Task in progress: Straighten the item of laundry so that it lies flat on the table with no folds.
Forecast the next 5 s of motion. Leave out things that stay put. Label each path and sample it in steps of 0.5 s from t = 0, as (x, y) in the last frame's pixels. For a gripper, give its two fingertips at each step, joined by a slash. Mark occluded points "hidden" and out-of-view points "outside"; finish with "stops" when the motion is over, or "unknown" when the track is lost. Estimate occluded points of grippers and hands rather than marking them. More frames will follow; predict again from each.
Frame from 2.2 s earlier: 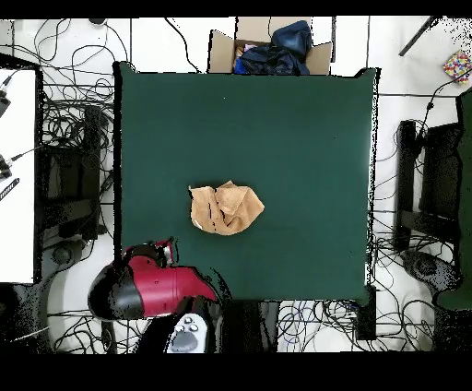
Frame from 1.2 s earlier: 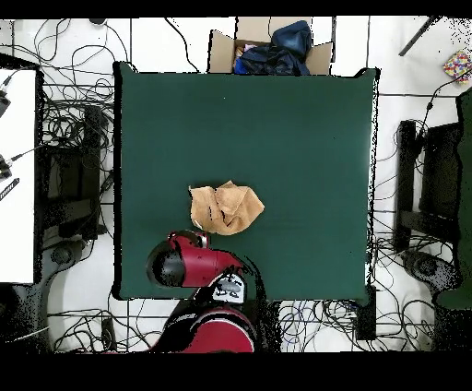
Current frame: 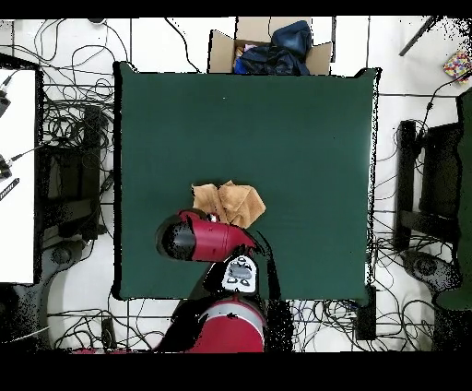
tan towel: (227, 207) (227, 207) (227, 207) (227, 207) (227, 207) (227, 207) (229, 207) (233, 206) (233, 205) (230, 211) (230, 221)
gripper: (200, 214)/(213, 215) (201, 214)/(214, 214) (196, 212)/(208, 212) (193, 206)/(206, 206) (204, 201)/(217, 201) (206, 206)/(219, 206) (217, 207)/(229, 207) (224, 203)/(236, 204) (226, 200)/(228, 201) (218, 204)/(219, 204) (217, 220)/(217, 220)

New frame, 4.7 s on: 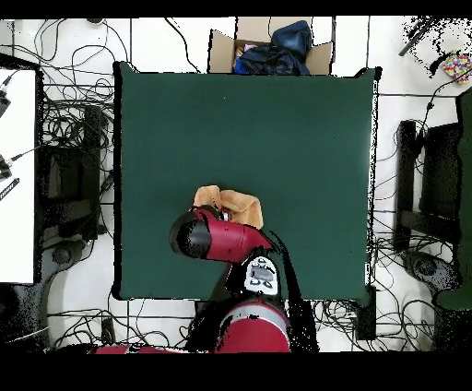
tan towel: (227, 215) (232, 225) (273, 224) (300, 221) (292, 215) (273, 213) (269, 213) (267, 213) (260, 211) stops
gripper: (217, 210)/(217, 210) (224, 223)/(224, 223) (273, 223)/(273, 223) (298, 218)/(298, 218) (282, 205)/(283, 205) (257, 200)/(257, 200) (253, 199)/(253, 199) (248, 198)/(251, 198) (230, 199)/(242, 198) (222, 202)/(236, 202) (221, 201)/(235, 201)

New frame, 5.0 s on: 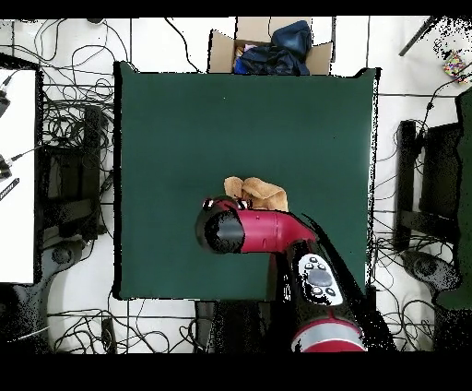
tan towel: (259, 211) (259, 211) (259, 211) (259, 211) (261, 214) (262, 215) (263, 216) (272, 218) (281, 219) (283, 221) (268, 234)
gripper: (221, 201)/(235, 201) (232, 214)/(246, 214) (250, 224)/(263, 224) (259, 223)/(272, 223) (261, 228)/(274, 228) (268, 229)/(268, 229) (268, 229)/(268, 229) (282, 235)/(282, 235) (295, 229)/(295, 229) (296, 238)/(296, 238) (269, 255)/(269, 255)

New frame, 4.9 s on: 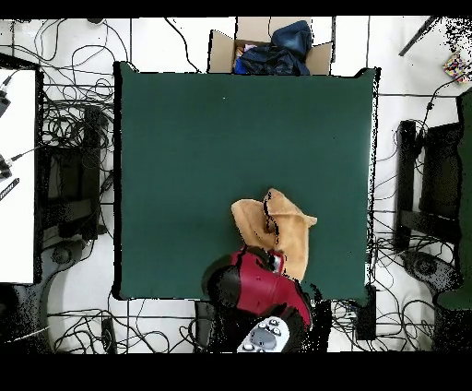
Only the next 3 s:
tan towel: (275, 233) (239, 238) (200, 242) (171, 240) (189, 205) (260, 159) (270, 166)
gripper: (277, 252)/(277, 252) (232, 260)/(232, 260) (180, 265)/(180, 265) (155, 267)/(155, 267) (183, 231)/(183, 231) (273, 173)/(273, 173) (285, 189)/(285, 189)

